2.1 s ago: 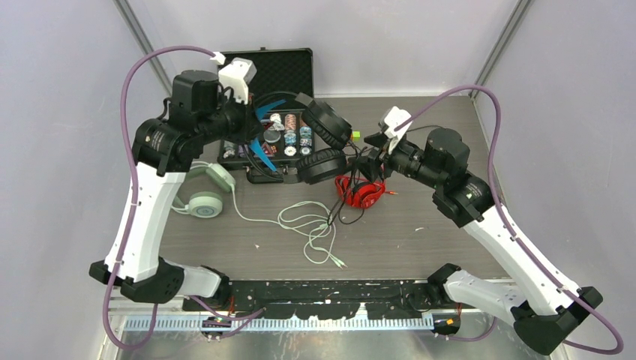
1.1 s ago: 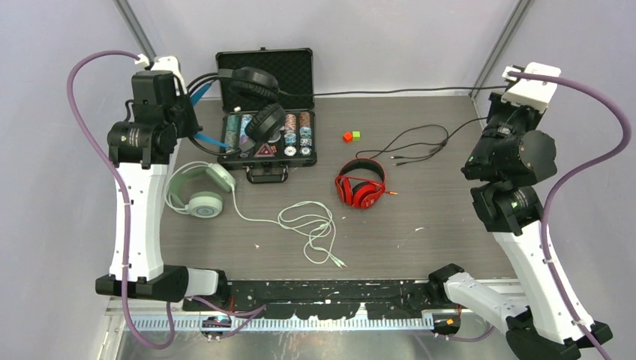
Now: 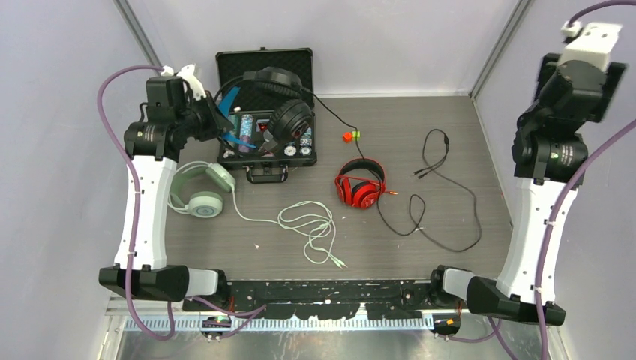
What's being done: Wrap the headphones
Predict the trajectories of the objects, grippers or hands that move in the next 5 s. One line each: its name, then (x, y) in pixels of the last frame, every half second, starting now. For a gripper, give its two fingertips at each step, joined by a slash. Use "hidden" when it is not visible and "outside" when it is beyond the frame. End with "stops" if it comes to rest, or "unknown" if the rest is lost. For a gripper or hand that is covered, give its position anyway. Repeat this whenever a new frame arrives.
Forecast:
black and blue headphones: (268, 111) (272, 113) (276, 116) (278, 114) (285, 118) (306, 144) (334, 192) (331, 214) (317, 216) (316, 196) (347, 182)
robot's left gripper: (230, 126)/(231, 125) (241, 127)/(242, 127) (251, 129)/(252, 129) (257, 125)/(258, 125) (263, 122)/(264, 121) (303, 146)/(304, 146) (328, 190)/(328, 190) (314, 212)/(314, 213) (282, 191)/(284, 193) (279, 179)/(280, 180) (317, 160)/(319, 161)
robot's right gripper: (568, 83)/(606, 90) (399, 124)/(416, 119) (349, 171)/(361, 156) (348, 186)/(355, 177) (350, 183)/(351, 183) (344, 177)/(344, 177) (340, 171)/(340, 171) (343, 162)/(343, 162) (351, 164)/(352, 163) (353, 169)/(354, 168) (336, 158)/(336, 158)

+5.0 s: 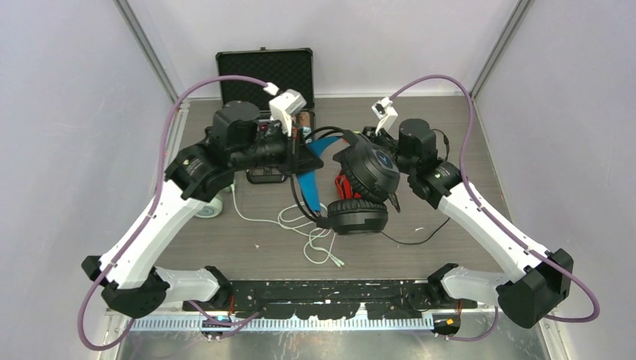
black and blue headphones: (350, 181) (360, 183) (347, 213) (335, 235) (327, 211) (319, 187) (308, 162) (301, 147) (300, 123) (300, 108) (298, 100)
robot's left gripper: (321, 161)/(322, 162) (343, 165)/(344, 166) (344, 207)/(345, 208) (305, 209)/(306, 210) (285, 194)/(286, 195) (275, 179)/(276, 180) (270, 156)/(272, 156) (266, 150)/(268, 150) (263, 140)/(264, 140) (263, 126)/(265, 126) (263, 118)/(265, 117)
robot's right gripper: (335, 158)/(335, 158) (321, 155)/(322, 155) (323, 149)/(323, 149) (342, 160)/(342, 160) (338, 174)/(339, 174) (316, 176)/(316, 176) (296, 179)/(297, 179) (281, 180)/(282, 179) (284, 204)/(286, 202) (290, 214)/(292, 210) (289, 220)/(292, 216)

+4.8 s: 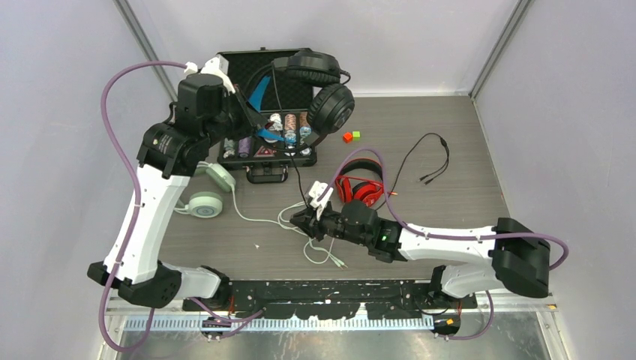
black and blue headphones: (301, 100) (292, 100) (288, 99) (307, 138) (310, 155) (311, 200) (297, 213) (292, 204) (292, 196) (291, 186) (289, 169)
robot's left gripper: (263, 119)/(265, 118) (253, 116)/(255, 115) (244, 112)/(246, 111) (277, 142)/(278, 142) (280, 148)/(282, 149) (286, 163)/(286, 164) (283, 165)/(283, 168) (275, 153)/(276, 155) (262, 152)/(263, 154) (256, 155)/(258, 156) (249, 150)/(251, 151)
robot's right gripper: (290, 220)/(293, 216) (300, 212)/(300, 212) (316, 207)/(316, 207) (337, 182)/(337, 182) (346, 168)/(346, 168) (342, 179)/(342, 179) (347, 205)/(347, 205) (333, 198)/(333, 198) (316, 182)/(316, 182) (293, 185)/(295, 186) (287, 183)/(290, 185)

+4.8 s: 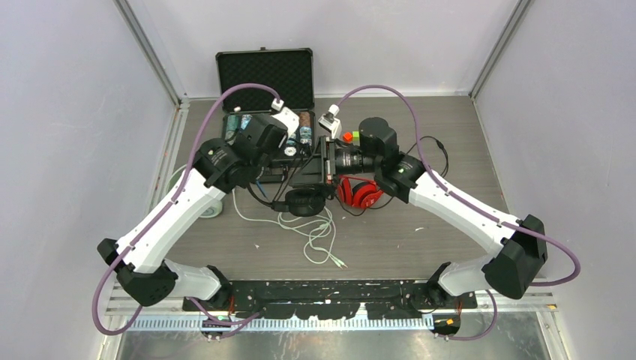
black and blue headphones: (290, 177) (288, 155) (278, 130) (276, 104) (275, 88) (294, 99) (303, 115) (307, 143) (315, 182) (317, 202) (315, 206)
robot's left gripper: (251, 152)/(253, 153) (246, 143)/(248, 144) (230, 133)/(233, 133) (225, 113)/(226, 112) (238, 111)/(240, 110) (265, 121)/(267, 121) (275, 132)/(276, 132) (282, 144)/(283, 144) (293, 170)/(294, 172) (289, 170)/(290, 172) (283, 166)/(284, 169)
robot's right gripper: (289, 184)/(292, 185) (285, 186)/(289, 187) (287, 188)/(287, 188) (291, 208)/(291, 208) (303, 208)/(304, 208) (313, 195)/(314, 195) (323, 194)/(325, 193) (340, 183)/(341, 183) (349, 167)/(350, 167) (350, 169)/(351, 169) (346, 181)/(347, 181)

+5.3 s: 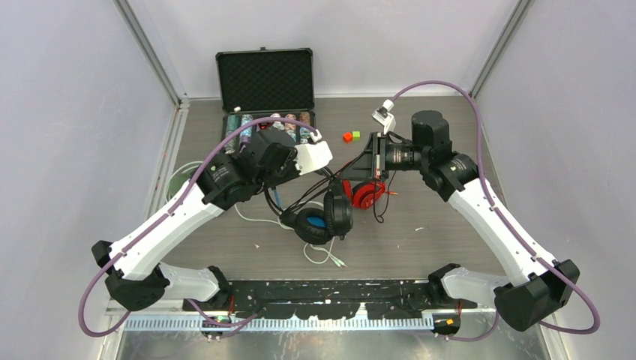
black and blue headphones: (312, 204) (313, 204) (314, 204) (314, 194) (309, 181) (303, 158) (296, 141) (289, 124) (289, 115) (286, 109) (284, 103)
robot's left gripper: (283, 161)/(284, 164) (284, 161)/(285, 163) (285, 161)/(286, 163) (281, 158)/(282, 160) (269, 156)/(271, 157) (263, 154)/(266, 155) (264, 152)/(267, 152) (255, 141)/(257, 140) (250, 135)/(253, 135) (248, 133)/(250, 132) (246, 128)/(249, 127)
robot's right gripper: (341, 175)/(342, 175) (341, 173)/(341, 173) (340, 171)/(340, 172) (339, 158)/(339, 159) (323, 166)/(323, 167) (303, 176)/(304, 176) (300, 172)/(301, 172) (289, 178)/(291, 177) (302, 194)/(303, 193) (309, 212)/(312, 209) (312, 226)/(317, 221)

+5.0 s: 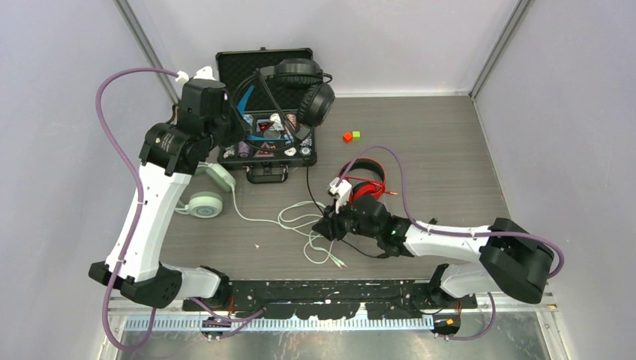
black and blue headphones: (284, 102) (287, 102) (293, 106) (307, 129) (314, 163) (315, 204) (312, 210) (314, 204) (313, 206) (315, 197) (315, 179)
robot's left gripper: (247, 128)/(249, 127) (245, 124)/(248, 123) (260, 125)/(263, 124) (277, 138)/(279, 139) (281, 137)/(283, 138) (288, 168)/(290, 170) (288, 167)/(289, 170) (287, 161)/(289, 164) (289, 162)/(290, 165) (283, 159)/(285, 162) (278, 156)/(280, 158)
robot's right gripper: (313, 227)/(318, 222) (321, 228)/(322, 228) (332, 213)/(333, 213) (356, 186)/(356, 186) (362, 178)/(362, 178) (356, 167)/(356, 167) (350, 176)/(351, 176) (350, 176)/(350, 176) (348, 172)/(348, 172) (333, 179)/(333, 179) (313, 186)/(313, 187)

